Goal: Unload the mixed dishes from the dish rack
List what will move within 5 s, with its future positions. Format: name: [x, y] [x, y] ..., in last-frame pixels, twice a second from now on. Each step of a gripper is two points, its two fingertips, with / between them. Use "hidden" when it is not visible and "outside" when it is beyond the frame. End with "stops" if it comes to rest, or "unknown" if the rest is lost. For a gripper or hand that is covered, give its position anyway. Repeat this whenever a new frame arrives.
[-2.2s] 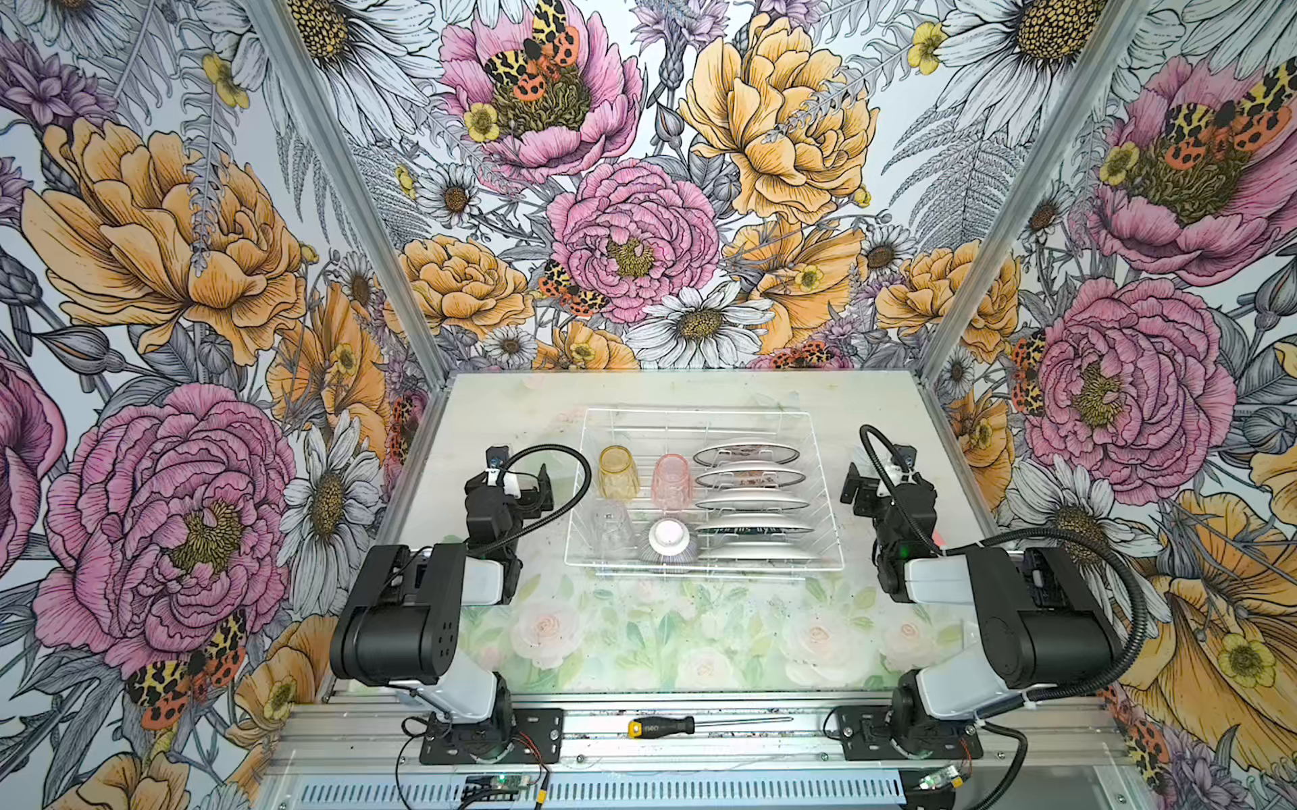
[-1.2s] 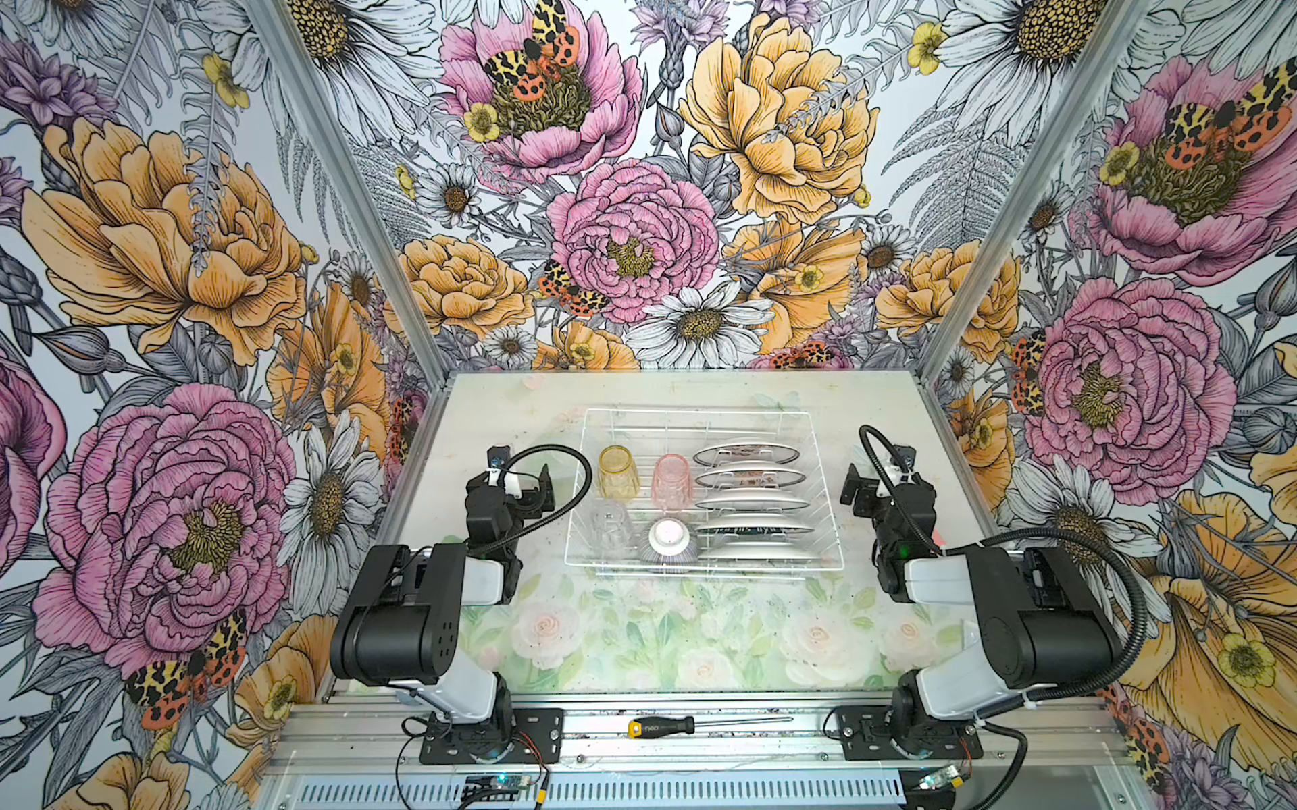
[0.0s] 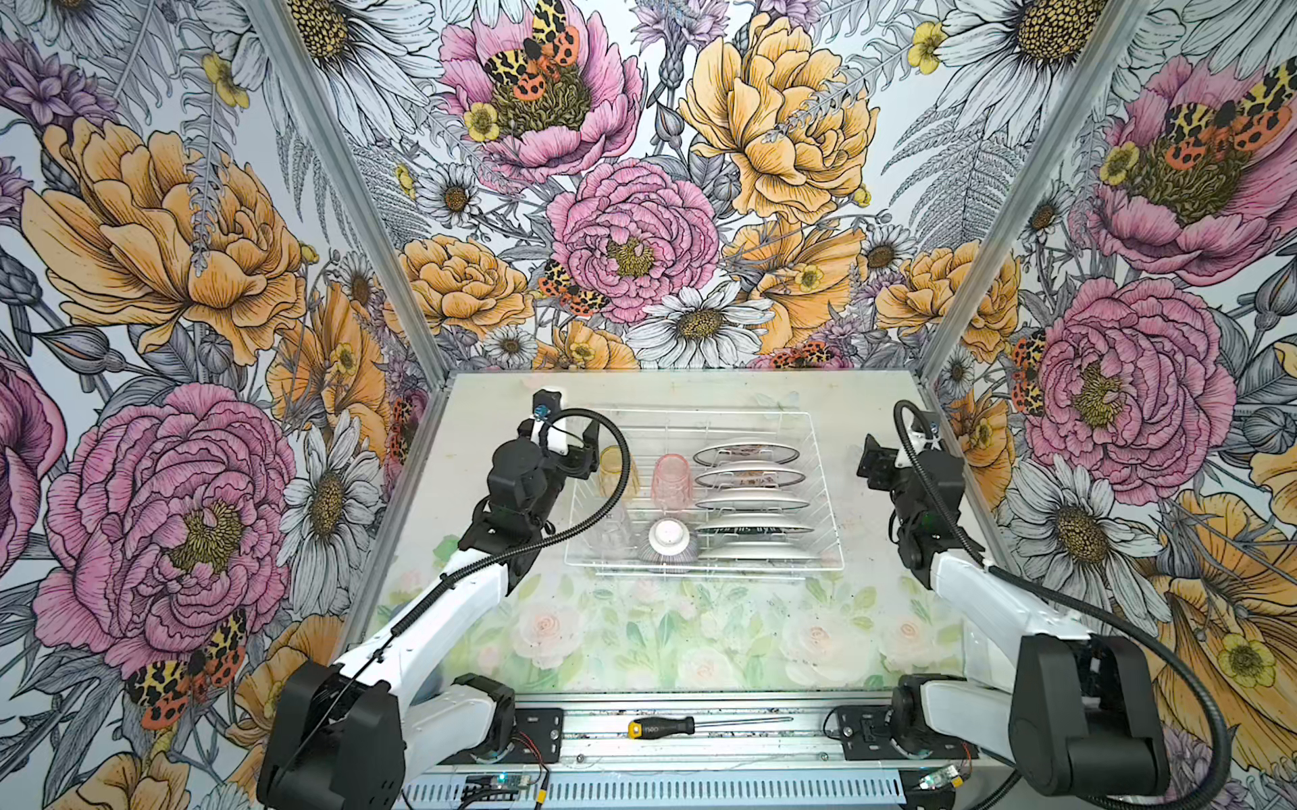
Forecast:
white plate with red characters: [746, 458] [746, 458] [746, 458] [746, 458] [746, 458] [746, 458] [746, 455] [746, 452] [748, 452] [741, 429] [740, 389]
robot's left gripper: [557, 410]/[598, 418] [695, 399]/[724, 427] [727, 414]/[745, 446] [740, 426]/[752, 458] [742, 429]/[749, 453] [741, 428]/[745, 443] [741, 430]/[743, 439] [738, 421]/[738, 424] [738, 424]/[738, 426] [732, 403]/[732, 406] [713, 371]/[715, 373]
robot's right gripper: [868, 436]/[916, 443] [850, 437]/[889, 440] [831, 454]/[868, 456] stops

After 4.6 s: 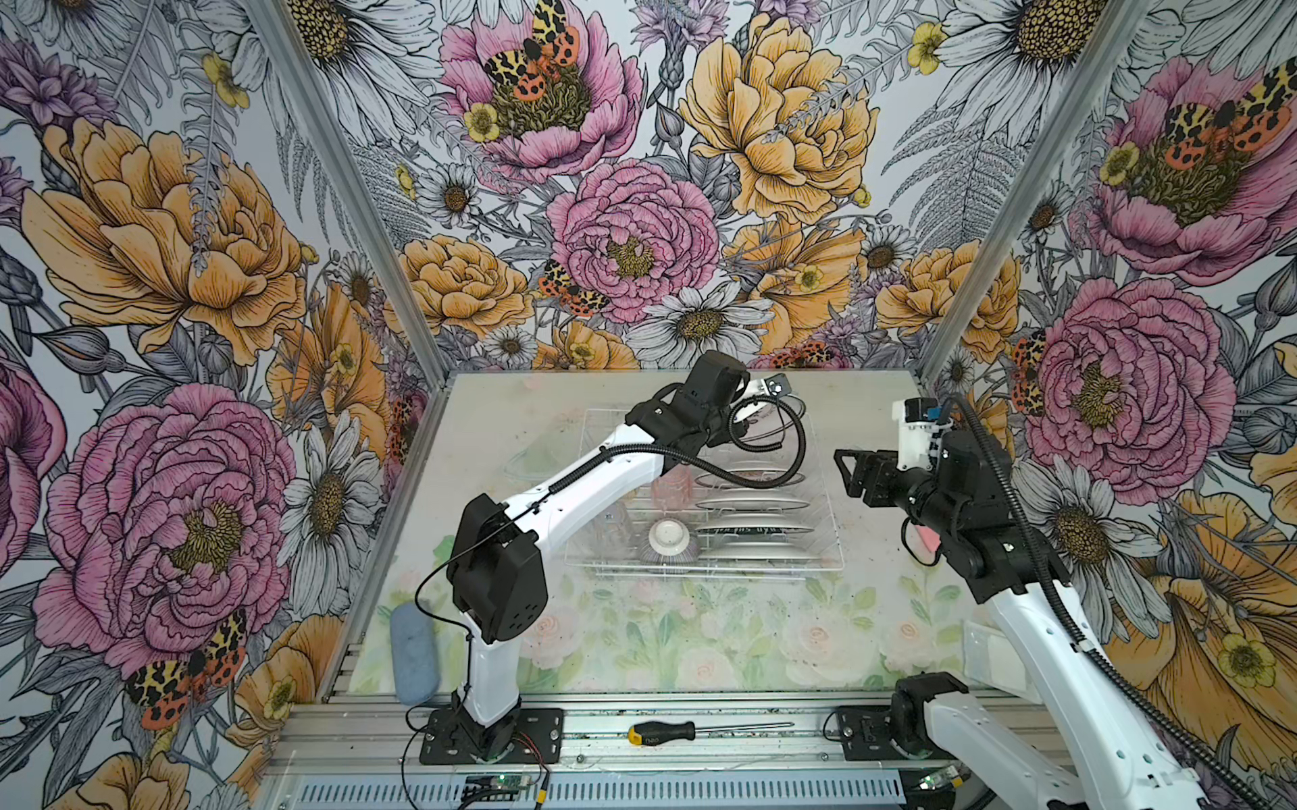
white plate with red characters: [740, 421] [740, 381] [750, 394] [765, 400] [785, 413] [813, 416] [878, 414] [886, 464] [862, 486] [855, 490] [853, 492]
robot's left gripper: [732, 396]/[732, 399] [706, 365]/[709, 367] [702, 390]/[704, 391] [715, 396]/[717, 396] [741, 413]/[743, 414] [743, 412]/[749, 413] [692, 418]/[710, 425] [629, 424]/[652, 428] stops
robot's right gripper: [837, 454]/[875, 455] [830, 454]/[865, 455] [813, 447]/[837, 449] [809, 445]/[825, 450] [812, 435]/[820, 438] [820, 435]/[821, 436] [905, 432]/[907, 434] [910, 484]/[912, 486] [882, 502]/[883, 504] [872, 503]/[877, 510] [866, 501]/[880, 520]

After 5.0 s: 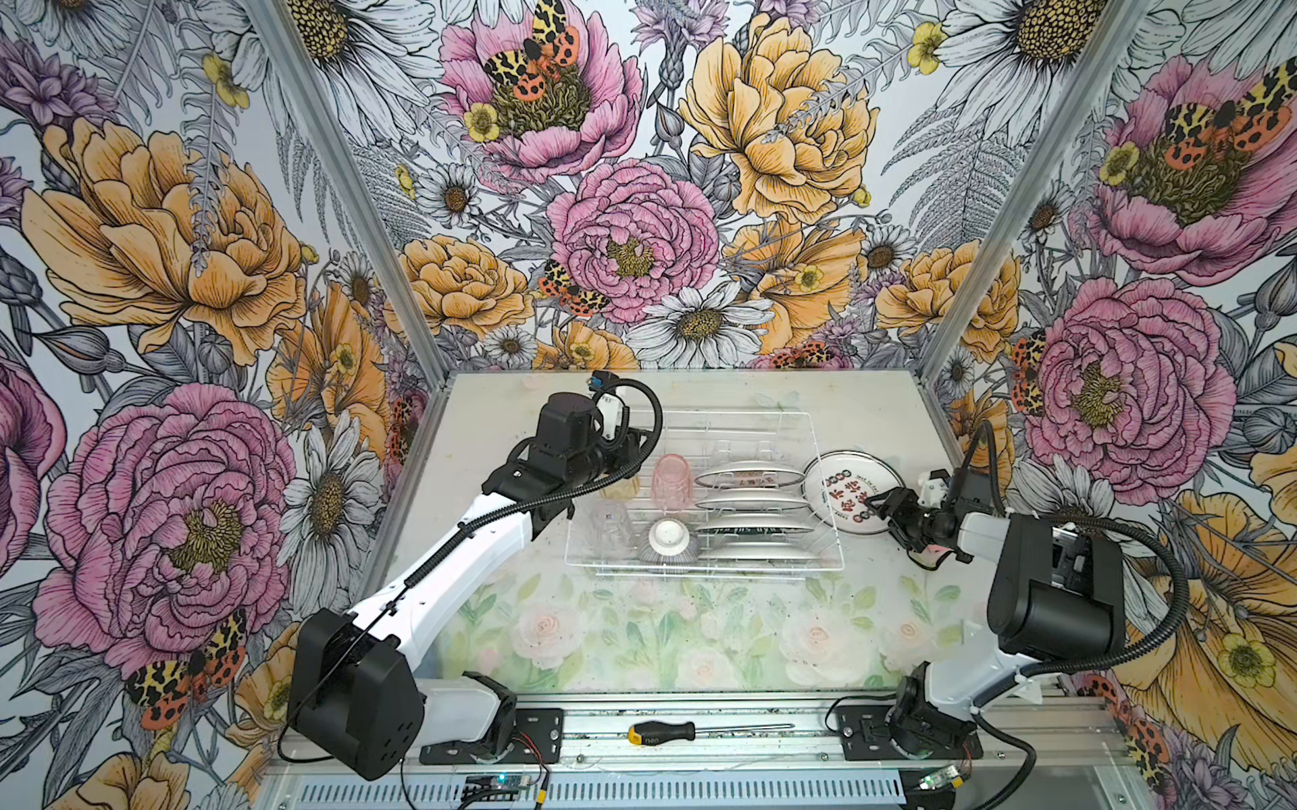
plate with orange sunburst: [750, 482] [750, 482] [750, 482] [750, 482] [750, 482] [750, 480] [750, 477] [750, 473] [744, 462] [740, 428] [745, 395]
robot's left gripper: [627, 432]/[651, 437] [616, 440]/[640, 444] [612, 439]/[637, 443] [689, 440]/[711, 458] [731, 453]/[744, 477] [738, 458]/[745, 476] [741, 452]/[743, 459] [742, 448]/[743, 452] [735, 446]/[736, 449] [709, 401]/[711, 404] [706, 387]/[708, 389]
robot's right gripper: [866, 501]/[880, 520] [868, 504]/[887, 526] [898, 500]/[923, 524] [897, 466]/[927, 484] [872, 467]/[902, 483] [871, 466]/[900, 481] [869, 466]/[898, 480] [869, 465]/[897, 479] [868, 465]/[897, 479] [860, 466]/[887, 478] [836, 450]/[854, 454]

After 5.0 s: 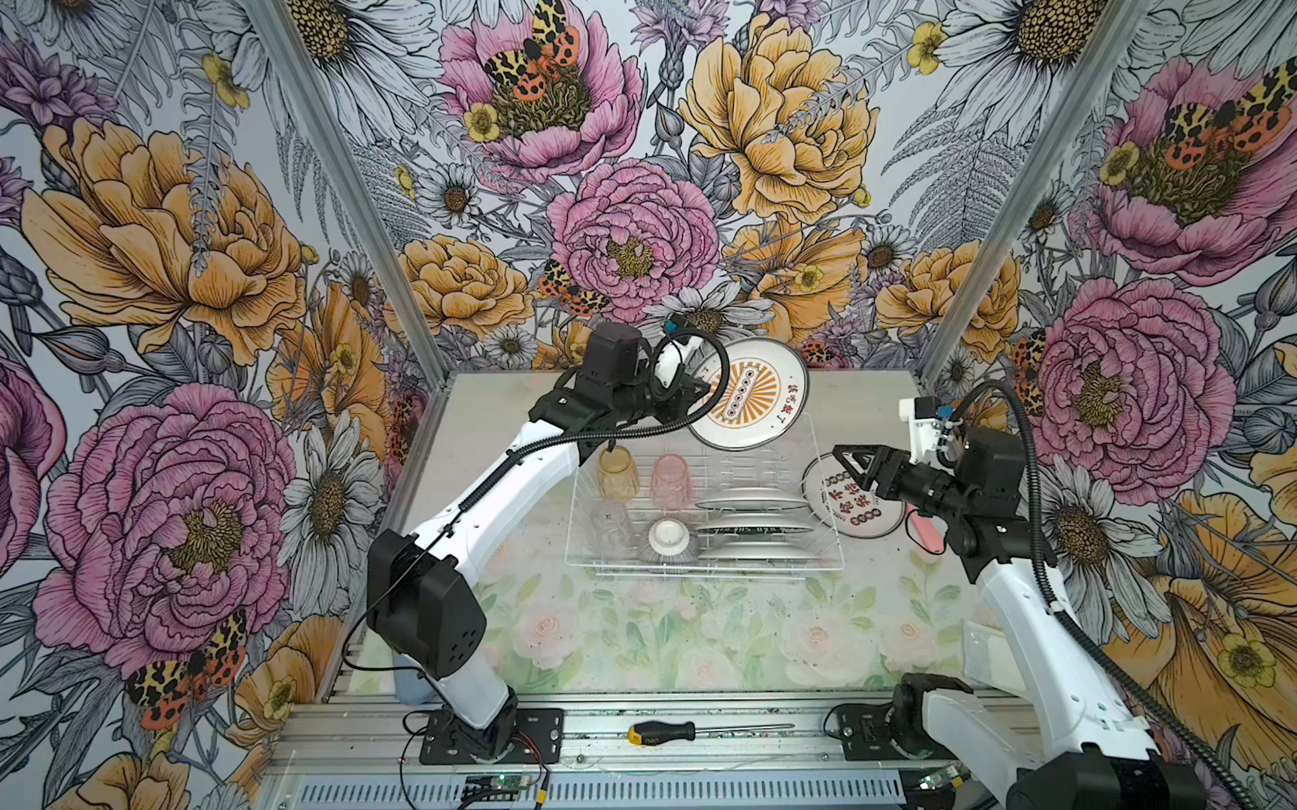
plate with orange sunburst: [746, 395] [764, 400] [783, 406] [832, 415] [881, 425] [924, 435] [899, 460] [878, 480] [873, 487] [867, 494] [863, 499]
robot's left gripper: [706, 386]/[708, 387] [720, 386]/[722, 387] [742, 403]/[744, 403] [747, 405]/[749, 406] [719, 425]/[727, 427] [628, 426]/[639, 428] stops
robot's right gripper: [834, 449]/[852, 453] [823, 436]/[834, 438] [818, 421]/[824, 424] [818, 419]/[819, 420] [887, 417]/[889, 418] [943, 459]/[945, 461] [917, 487]/[919, 490] [895, 500]/[897, 503] [890, 507]/[892, 510] [886, 500]/[897, 516] [884, 516]/[903, 534]

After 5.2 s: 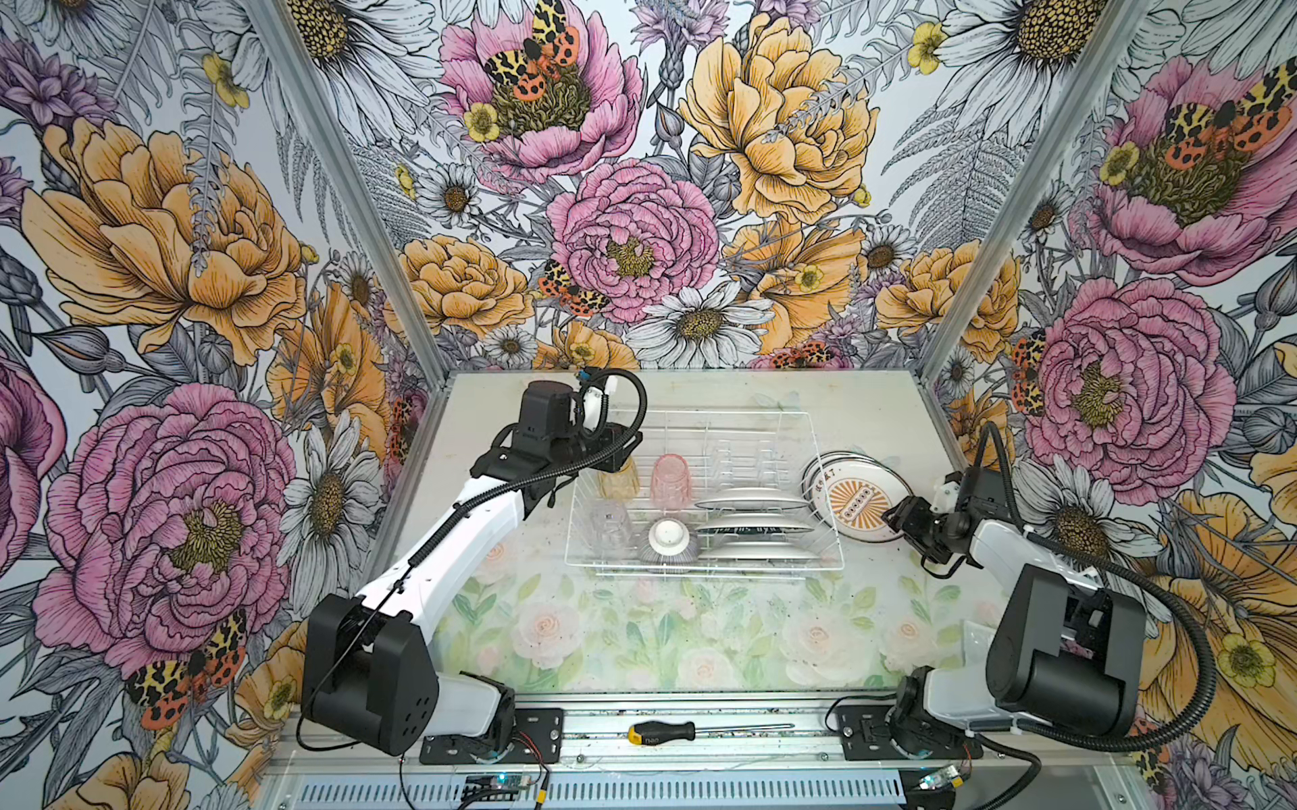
white plate with green rim: [752, 504] [752, 504] [752, 504] [752, 504] [753, 500] [754, 494] [756, 488] [752, 488] [762, 448] [773, 434] [784, 420]
robot's left gripper: [630, 435]/[641, 437] [629, 437]/[641, 439] [708, 465]/[719, 478] [733, 492]/[742, 509] [739, 487]/[745, 503] [742, 473]/[745, 480] [739, 466]/[740, 470] [732, 462]/[733, 465] [725, 429]/[727, 431] [695, 405]/[697, 407] [727, 412]/[729, 413]
robot's right gripper: [883, 516]/[905, 535] [874, 506]/[906, 528] [877, 474]/[911, 492] [849, 466]/[883, 479] [850, 466]/[883, 479] [850, 466]/[883, 479] [850, 466]/[883, 479] [851, 464]/[885, 476] [848, 461]/[881, 473] [829, 440]/[848, 444] [823, 435]/[836, 438]

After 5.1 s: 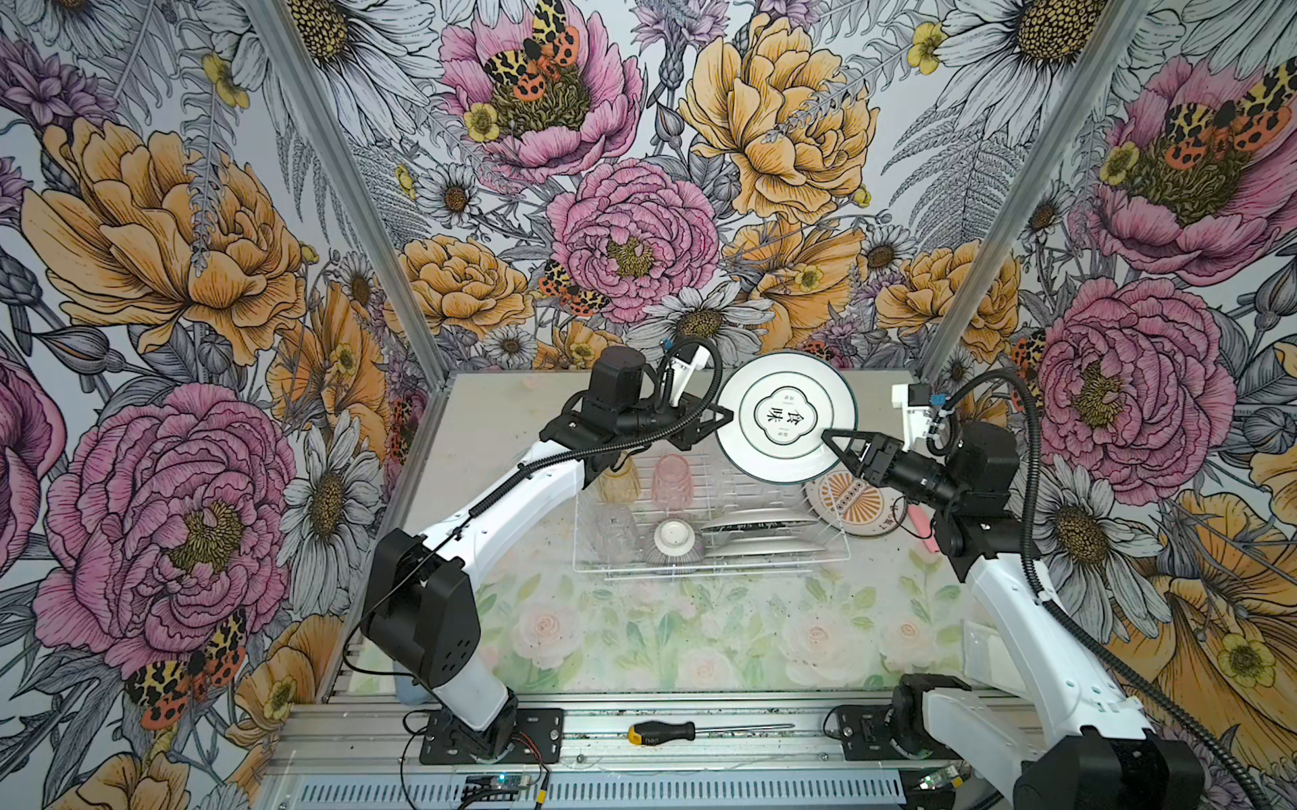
white plate with green rim: [786, 417] [792, 427] [841, 417] [861, 444] [882, 472] [891, 489] [885, 491] [878, 493] [873, 496] stops
robot's left gripper: [731, 416]/[733, 417] [740, 421]/[742, 421] [727, 432]/[737, 438] [660, 437]/[674, 443] [665, 448]/[679, 453] [678, 450]/[691, 456] stops
robot's right gripper: [823, 433]/[833, 436] [825, 430]/[826, 430] [871, 427]/[873, 428] [947, 459]/[949, 461] [926, 493]/[928, 496] [911, 501]/[913, 503] [900, 504]/[901, 507] [898, 506]/[900, 508] [896, 510]/[901, 517] [892, 514]/[904, 528] [890, 515]/[907, 533]

